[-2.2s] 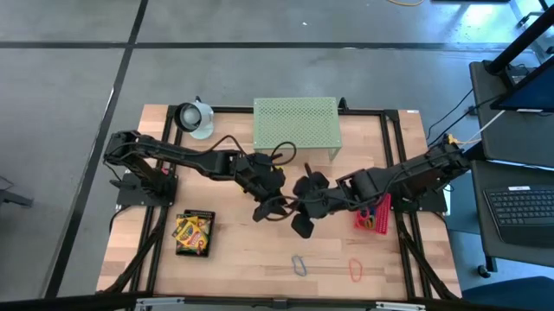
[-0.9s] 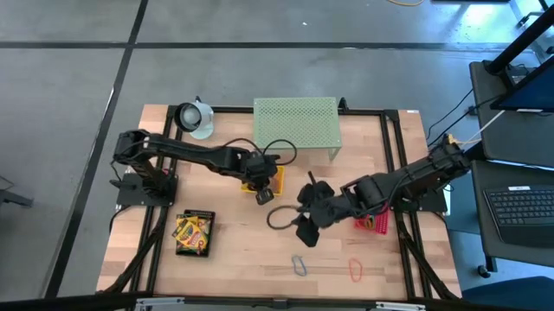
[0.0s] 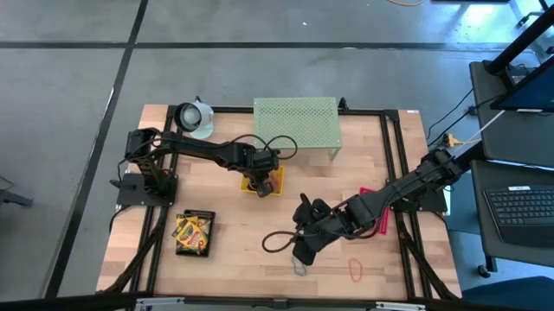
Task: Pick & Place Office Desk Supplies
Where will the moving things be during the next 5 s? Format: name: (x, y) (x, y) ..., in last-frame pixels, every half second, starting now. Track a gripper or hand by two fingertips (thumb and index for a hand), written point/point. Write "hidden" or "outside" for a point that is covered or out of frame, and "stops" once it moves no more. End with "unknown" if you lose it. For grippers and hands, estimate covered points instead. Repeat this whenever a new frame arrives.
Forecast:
blue-gray rubber band: (299, 265) (299, 265) hidden hidden hidden hidden hidden hidden hidden (258, 181) (257, 181)
left gripper: (265, 178)/(262, 181) (266, 175)/(257, 183) (263, 191)/(254, 203) (260, 207)/(252, 223) (258, 215)/(251, 234) (259, 213)/(252, 232) (255, 213)/(247, 232) (261, 199)/(254, 219) (258, 197)/(250, 216) (255, 192)/(248, 210) (253, 190)/(248, 208)
right gripper: (295, 242)/(296, 225) (295, 244)/(296, 227) (296, 253)/(297, 238) (296, 262)/(298, 248) (296, 266)/(298, 257) (297, 263)/(298, 261) (299, 261)/(300, 258) (297, 233)/(298, 231) (277, 188)/(277, 185) (265, 179)/(265, 176) (262, 181)/(261, 176)

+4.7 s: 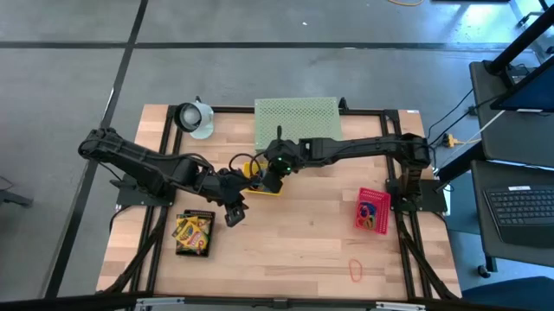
left gripper: (254, 190)/(248, 208) (253, 190)/(248, 208) (252, 190)/(247, 209) (251, 193)/(246, 213) (258, 203)/(254, 219) (264, 214)/(263, 226) (266, 216)/(266, 227) (267, 215)/(267, 226) (267, 214)/(267, 226) (265, 211)/(266, 222) (257, 205)/(258, 216)
right gripper: (261, 179)/(261, 176) (262, 182)/(261, 175) (270, 190)/(267, 179) (306, 219)/(301, 205) (326, 243)/(328, 230) (347, 266)/(354, 256) (352, 270)/(357, 263) (352, 269)/(355, 266) (349, 270)/(351, 268) (324, 244)/(326, 242) (292, 200)/(292, 198)

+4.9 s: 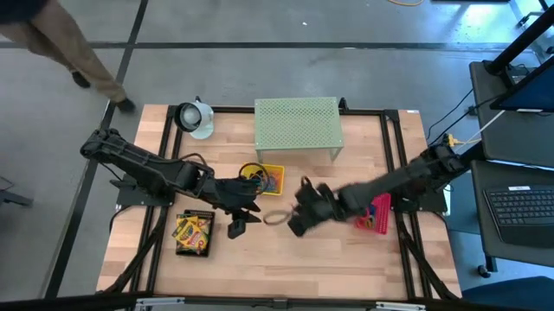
left gripper: (261, 210)/(261, 221) (248, 191)/(248, 203) (248, 183)/(248, 194) (247, 183)/(247, 194) (246, 184)/(246, 195) (244, 186)/(245, 196) (237, 186)/(237, 197) (230, 187)/(230, 198) (224, 187)/(223, 198) stops
right gripper: (297, 208)/(298, 206) (277, 178)/(277, 176) (270, 179)/(270, 177) (268, 182)/(267, 176) (270, 185)/(268, 174) (278, 191)/(275, 178) (308, 204)/(308, 191) (338, 217)/(340, 204) (364, 228)/(368, 216) (364, 226)/(367, 218) (364, 225)/(366, 221)
hand on the right: outside (97, 35)/(105, 40) (70, 82)/(79, 86) (53, 135)/(62, 139) (47, 194)/(57, 197) (29, 203)/(38, 209) outside outside outside outside outside

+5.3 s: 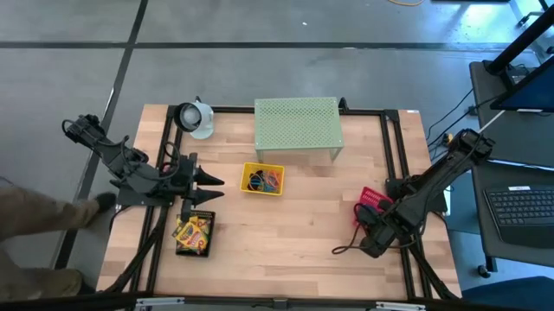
pink-red plastic basket: (373, 211) (360, 181) (348, 151) (337, 130) (330, 123) (327, 122) (325, 120) stops
right gripper: (364, 225)/(365, 221) (354, 196)/(355, 192) (344, 167)/(345, 163) (336, 147)/(336, 143) (331, 141)/(331, 137) (329, 139)/(329, 136) (326, 138)/(326, 135) (325, 140)/(325, 136) (324, 143)/(324, 138) (324, 145)/(323, 136) (326, 147)/(325, 133)
hand on the right: outside outside outside (113, 95)/(113, 103) outside outside outside outside (234, 14)/(233, 21) (242, 11)/(241, 18) (247, 4)/(245, 11)

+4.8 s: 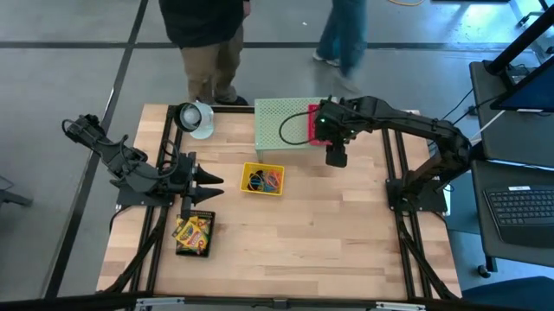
blue-gray rubber band: (256, 181) (256, 181) (256, 181) (256, 181) (257, 180) (258, 179) (258, 178) (257, 178) hidden hidden (247, 174)
right gripper: (324, 147)/(323, 134) (321, 160)/(317, 147) (299, 180)/(291, 170) (283, 187)/(271, 180) (282, 186)/(269, 180) (283, 184)/(271, 178) (282, 183)/(272, 177) (280, 185)/(274, 180) (278, 189)/(276, 187) (278, 198)/(275, 195) (267, 188)/(265, 186)
hand on the left: outside outside (237, 67)/(235, 73) (251, 66)/(248, 72) (267, 63)/(263, 69) (278, 58)/(274, 65) (285, 55)/(280, 62) (281, 54)/(276, 61) (260, 52)/(256, 59) (225, 49)/(222, 54) (225, 44)/(222, 49)
hand on the right: (248, 9)/(246, 16) outside outside outside outside outside outside outside outside outside (299, 30)/(301, 35)

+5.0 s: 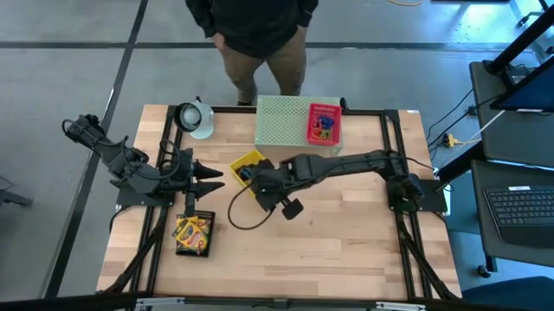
yellow plastic basket: (256, 175) (266, 139) (280, 118) (286, 120) (290, 121) stops
left gripper: (224, 174)/(225, 184) (223, 176)/(224, 186) (223, 177)/(224, 187) (223, 177)/(224, 188) (223, 179)/(223, 189) (223, 180)/(223, 190) (223, 180)/(223, 190) (223, 183)/(223, 194) (222, 194)/(220, 204) (215, 216)/(208, 222) (206, 241)/(192, 243)
right gripper: (267, 188)/(265, 186) (273, 156)/(271, 153) (282, 137)/(281, 133) (285, 138)/(285, 135) (288, 139)/(288, 135) (291, 139)/(291, 136) (292, 140)/(292, 136) (292, 142)/(292, 135) (291, 144)/(291, 131) (292, 146)/(293, 132) (298, 152)/(301, 138)
hand on the left: (225, 44)/(222, 49) (239, 39)/(236, 46) (238, 38)/(234, 45) (223, 40)/(221, 47) (215, 37)/(213, 45) (212, 35)/(210, 42) stops
hand on the right: (299, 30)/(301, 35) (315, 39)/(316, 45) (314, 39)/(313, 46) (297, 34)/(297, 41) (287, 31)/(287, 38) stops

